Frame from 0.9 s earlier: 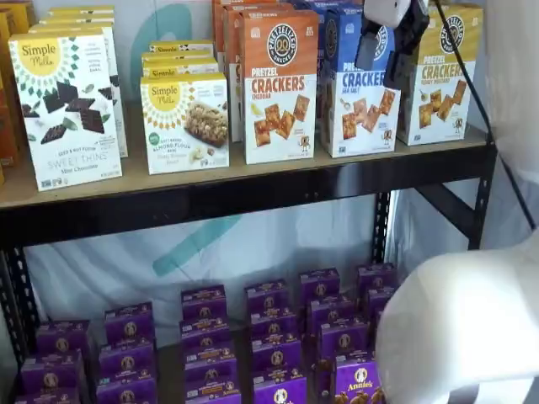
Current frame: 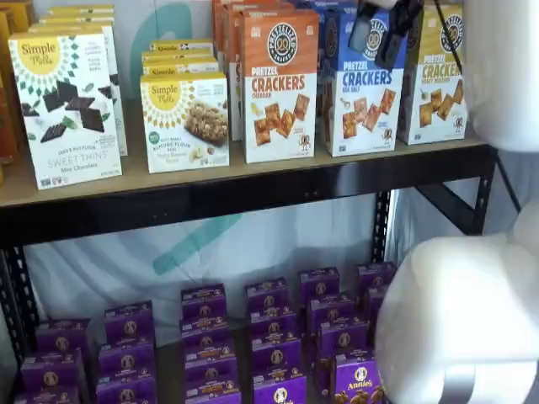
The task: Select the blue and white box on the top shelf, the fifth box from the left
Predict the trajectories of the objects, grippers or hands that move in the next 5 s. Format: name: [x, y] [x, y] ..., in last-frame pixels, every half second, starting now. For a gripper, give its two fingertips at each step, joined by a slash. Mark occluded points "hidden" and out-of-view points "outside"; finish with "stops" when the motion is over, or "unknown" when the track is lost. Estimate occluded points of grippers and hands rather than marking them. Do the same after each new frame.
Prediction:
black two-finger gripper: [356, 48]/[383, 66] [350, 20]/[373, 44] [347, 0]/[365, 26] [348, 0]/[363, 22] [347, 0]/[359, 24] [347, 3]/[357, 28] [348, 8]/[356, 33] [350, 13]/[359, 37] [353, 17]/[363, 40] [356, 21]/[367, 44] [356, 27]/[368, 49]

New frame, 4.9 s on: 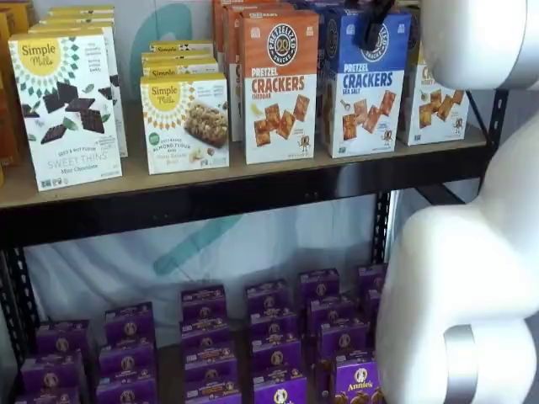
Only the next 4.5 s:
blue and white pretzel crackers box: [365, 82] [365, 82] [365, 82] [366, 82] [367, 82] [368, 82] [373, 80] [382, 85] [397, 107] [405, 125]
black two-finger gripper: [356, 26]/[368, 49] [357, 28]/[369, 51] [358, 32]/[369, 52] [359, 35]/[368, 53] [360, 37]/[368, 53] [361, 37]/[369, 52] [365, 32]/[373, 46] [374, 36]/[383, 51] [388, 56]/[398, 72] [396, 74]/[405, 91]

